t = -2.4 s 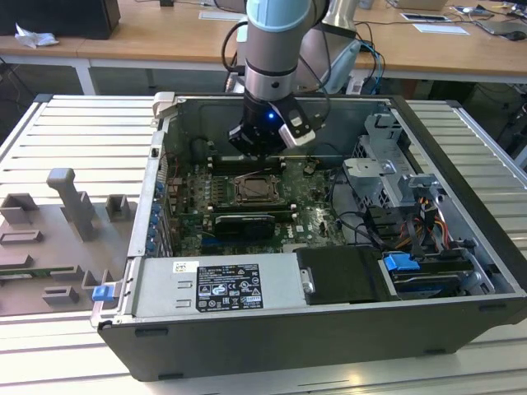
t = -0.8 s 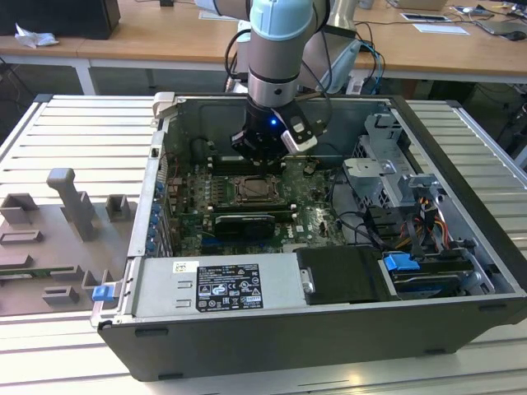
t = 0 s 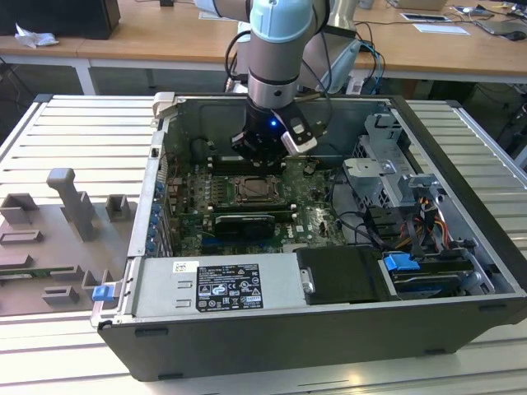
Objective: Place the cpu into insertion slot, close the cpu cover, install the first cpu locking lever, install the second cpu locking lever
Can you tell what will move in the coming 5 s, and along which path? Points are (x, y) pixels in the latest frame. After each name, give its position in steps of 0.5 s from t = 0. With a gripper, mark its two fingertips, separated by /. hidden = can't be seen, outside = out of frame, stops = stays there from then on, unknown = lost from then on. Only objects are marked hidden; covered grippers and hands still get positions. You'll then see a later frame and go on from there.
gripper: (262, 175)/(262, 175) (262, 176)/(262, 176) (262, 174)/(262, 174) (263, 170)/(262, 170) (263, 171)/(262, 171) (263, 172)/(263, 172) (263, 172)/(263, 172) (264, 169)/(263, 169) (264, 163)/(264, 163) (265, 171)/(265, 171) (267, 180)/(267, 180)

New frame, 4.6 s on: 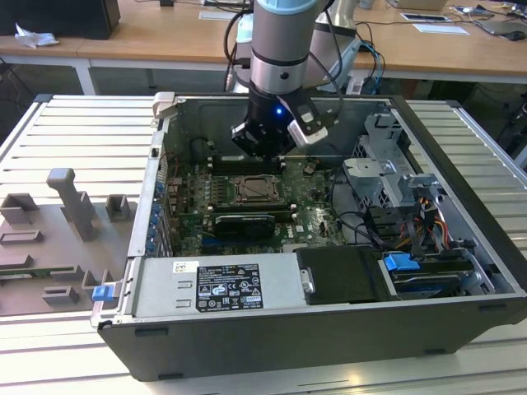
gripper: (266, 172)/(265, 172) (267, 183)/(267, 183) (266, 190)/(265, 190) (260, 194)/(260, 194) (249, 197)/(249, 197) (248, 200)/(248, 200) (245, 201)/(245, 201) (239, 201)/(239, 201) stops

